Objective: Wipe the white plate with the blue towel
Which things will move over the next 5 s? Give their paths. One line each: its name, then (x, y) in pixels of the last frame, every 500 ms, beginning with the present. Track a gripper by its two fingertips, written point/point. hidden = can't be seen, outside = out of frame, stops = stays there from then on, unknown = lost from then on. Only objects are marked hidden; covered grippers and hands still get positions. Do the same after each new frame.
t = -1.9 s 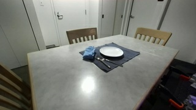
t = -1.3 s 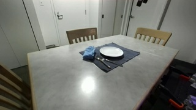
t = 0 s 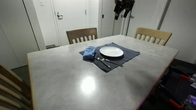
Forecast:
gripper: (124, 17)/(116, 19) (113, 21)/(105, 22) (108, 23)/(99, 23) (105, 26)/(96, 26) (100, 30)/(90, 30) (94, 37)/(84, 36) (92, 45)/(82, 44) (95, 46)/(84, 45) (97, 47)/(87, 46) (98, 48)/(87, 47) (98, 49)/(87, 49)

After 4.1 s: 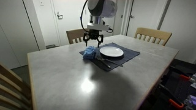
blue towel: (89, 53) (89, 53) (89, 53) (89, 53) (89, 53) (89, 53) (86, 49) (84, 43) (87, 36) (93, 36) (101, 42)
gripper: (98, 47)/(87, 46) (98, 49)/(87, 48) (98, 50)/(87, 49) (98, 51)/(87, 50) (95, 51)/(90, 51) (92, 51)/(91, 51) (88, 48)/(87, 47) (85, 38)/(84, 38) (88, 31)/(87, 31) (94, 30)/(93, 30) (102, 39)/(101, 39)

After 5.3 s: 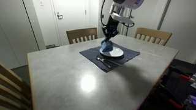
blue towel: (107, 46) (112, 51) (113, 53) (115, 54) (118, 54) (120, 54) (120, 53) (118, 52) (115, 51) (109, 50) (104, 50)
gripper: (107, 42)/(106, 42) (112, 47)/(112, 47) (114, 50)/(113, 50) (117, 52)/(117, 52) (121, 53)/(120, 53) (122, 53)/(122, 53) (122, 53)/(121, 53) (121, 52)/(120, 52) (118, 51)/(117, 51) (113, 49)/(113, 49) (107, 49)/(106, 49)

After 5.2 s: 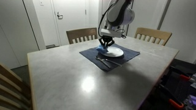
blue towel: (102, 50) (103, 52) (110, 54) (116, 54) (119, 54) (119, 53) (116, 52) (108, 50) (101, 50) (103, 52) (109, 53)
gripper: (105, 50)/(104, 50) (105, 53)/(104, 52) (113, 54)/(112, 54) (119, 54)/(118, 55) (121, 54)/(120, 54) (122, 53)/(121, 53) (119, 51)/(118, 52) (111, 50)/(110, 50) (104, 51)/(104, 51) (106, 53)/(105, 53) (111, 55)/(110, 55)

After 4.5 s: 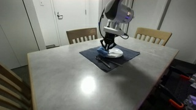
blue towel: (103, 52) (109, 53) (114, 54) (112, 52) (109, 51) (108, 50) (108, 50) (108, 51) (109, 50) (111, 49) (113, 47)
gripper: (106, 54)/(105, 53) (111, 55)/(110, 55) (117, 54)/(116, 54) (118, 54)/(117, 54) (117, 52)/(116, 52) (110, 50)/(109, 50) (104, 51)/(103, 51) (107, 53)/(106, 52) (113, 53)/(112, 52) (118, 53)/(117, 53) (117, 46)/(116, 46)

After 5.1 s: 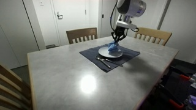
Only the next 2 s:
blue towel: (113, 47) (121, 47) (126, 47) (127, 49) (127, 50)
gripper: (116, 45)/(115, 44) (120, 43)/(120, 42) (127, 45)/(127, 45) (128, 47)/(124, 47) (131, 36)/(123, 36)

